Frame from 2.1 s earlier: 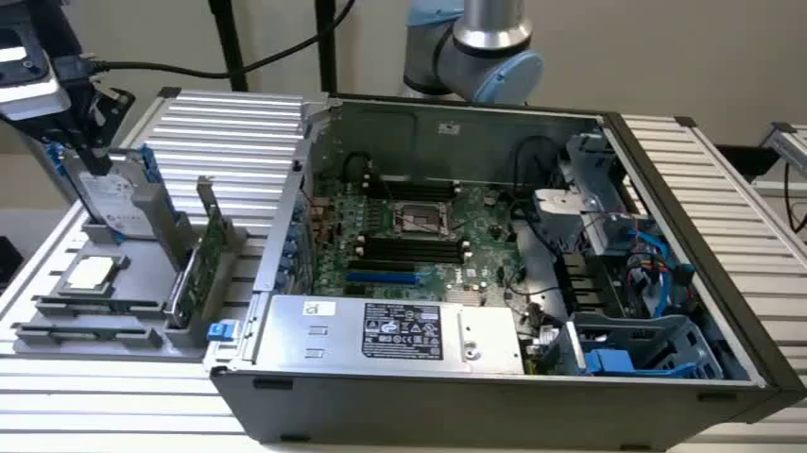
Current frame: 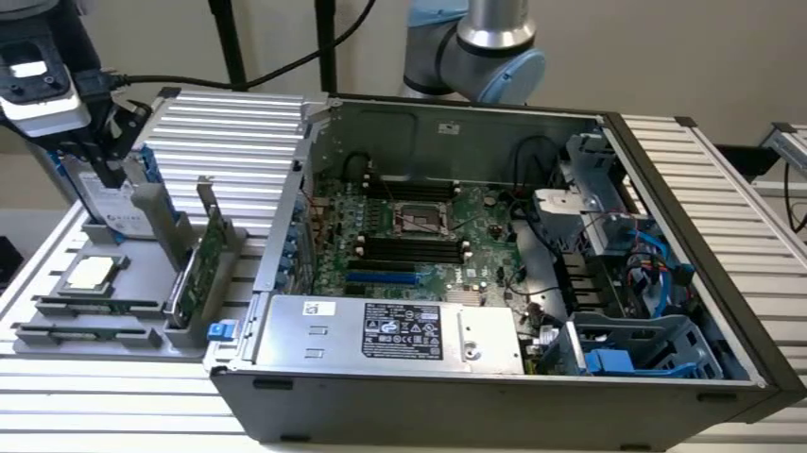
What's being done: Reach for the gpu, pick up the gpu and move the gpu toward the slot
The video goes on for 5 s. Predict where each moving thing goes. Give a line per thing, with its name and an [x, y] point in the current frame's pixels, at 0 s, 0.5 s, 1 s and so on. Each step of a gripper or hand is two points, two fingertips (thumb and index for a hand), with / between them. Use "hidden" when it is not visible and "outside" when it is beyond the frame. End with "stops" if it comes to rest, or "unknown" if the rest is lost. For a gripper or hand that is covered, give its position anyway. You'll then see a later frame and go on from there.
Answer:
black two-finger gripper: [111, 186]/[120, 184] [123, 192]/[131, 190] [134, 198]/[143, 196] [146, 204]/[155, 202] [158, 210]/[166, 208] [158, 210]/[166, 208] [158, 210]/[166, 208] [153, 210]/[171, 207] [146, 209]/[178, 206] [147, 213]/[179, 210] [149, 219]/[181, 216]
human hand on the left: outside outside outside outside [19, 257]/[11, 278] [250, 59]/[245, 72] [328, 87]/[332, 99] outside outside outside outside

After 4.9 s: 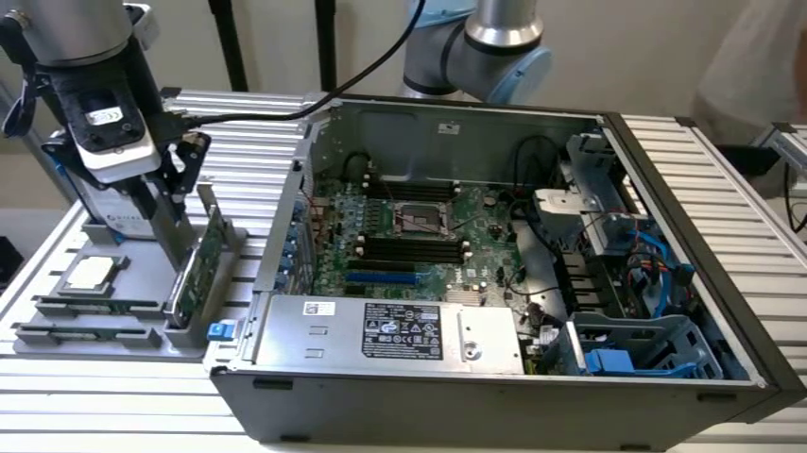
black two-finger gripper: [149, 218]/[180, 215] [152, 224]/[183, 221] [155, 230]/[186, 228] [159, 237]/[189, 234] [162, 242]/[192, 240] [166, 248]/[196, 245] [170, 254]/[199, 252] [173, 259]/[202, 256] [177, 264]/[206, 262] [179, 268]/[208, 265] [181, 270]/[209, 267]

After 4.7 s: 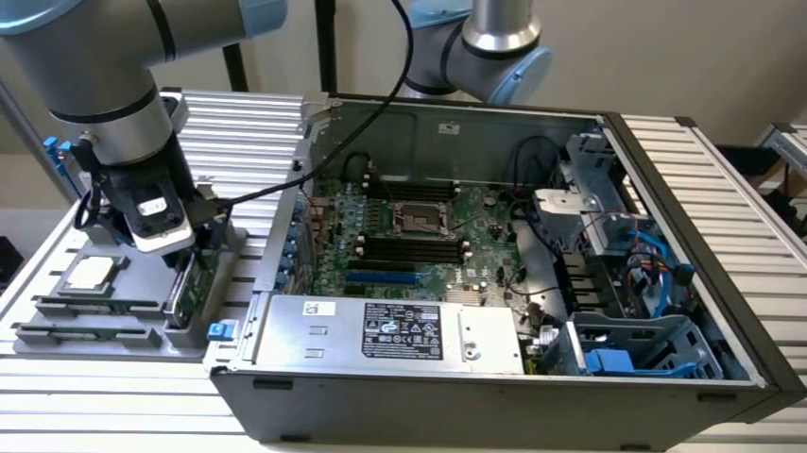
green graphics card: [198, 268] [198, 268] [198, 268] [198, 268] [198, 268] [198, 268] [198, 268] [197, 267] [195, 264] [191, 256] [185, 246]
black two-finger gripper: [180, 269]/[209, 267] [182, 270]/[209, 268] [184, 271]/[208, 268] [188, 271]/[204, 268] [188, 271]/[204, 268] [188, 271]/[204, 268] [188, 271]/[204, 268] [187, 268]/[203, 266] [184, 264]/[201, 261] [179, 255]/[196, 253] [174, 243]/[191, 241]

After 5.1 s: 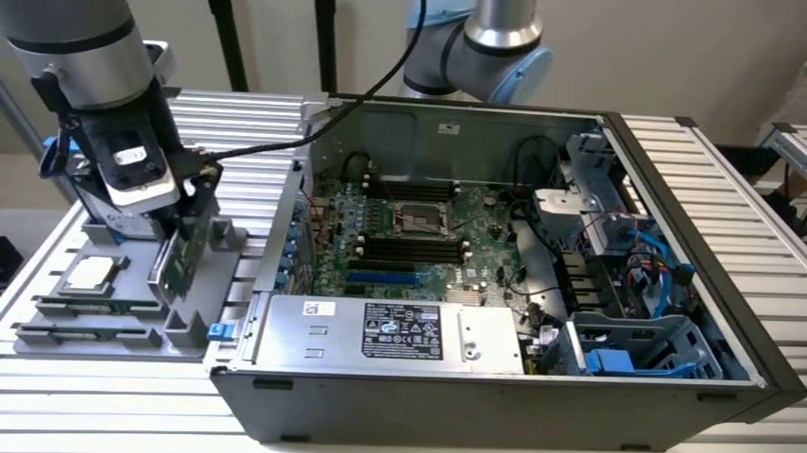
green graphics card: [184, 244] [179, 230] [177, 216] [179, 202] [186, 188] [201, 176] [218, 165] [238, 157] [262, 152] [286, 150] [310, 150]
black two-finger gripper: [173, 240]/[190, 239] [166, 226]/[185, 224] [164, 210]/[183, 209] [165, 193]/[185, 192] [172, 177]/[193, 176] [187, 162]/[209, 161] [205, 148]/[227, 147] [226, 138]/[249, 137] [252, 132]/[275, 133] [277, 131]/[300, 134] [303, 132]/[325, 136]

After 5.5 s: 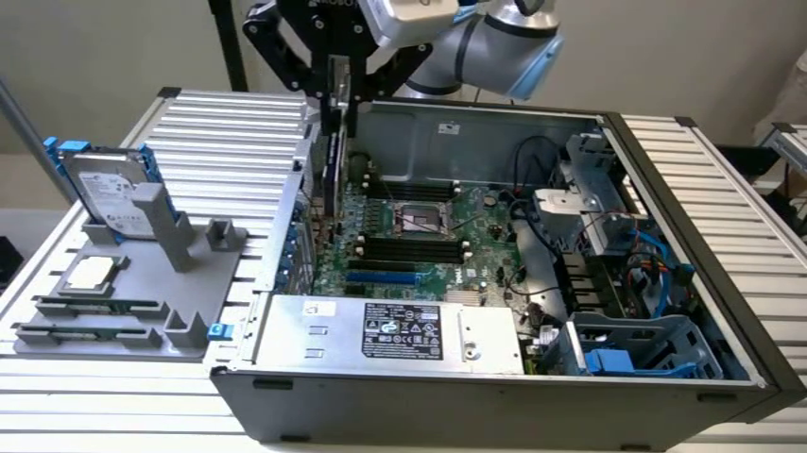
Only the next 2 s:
green graphics card: [334, 151] [363, 152] [390, 156] [415, 160] [439, 164]
black two-finger gripper: [329, 133]/[351, 137] [357, 136]/[378, 140] [382, 139]/[404, 142] [406, 143]/[429, 145] [429, 147]/[451, 148]

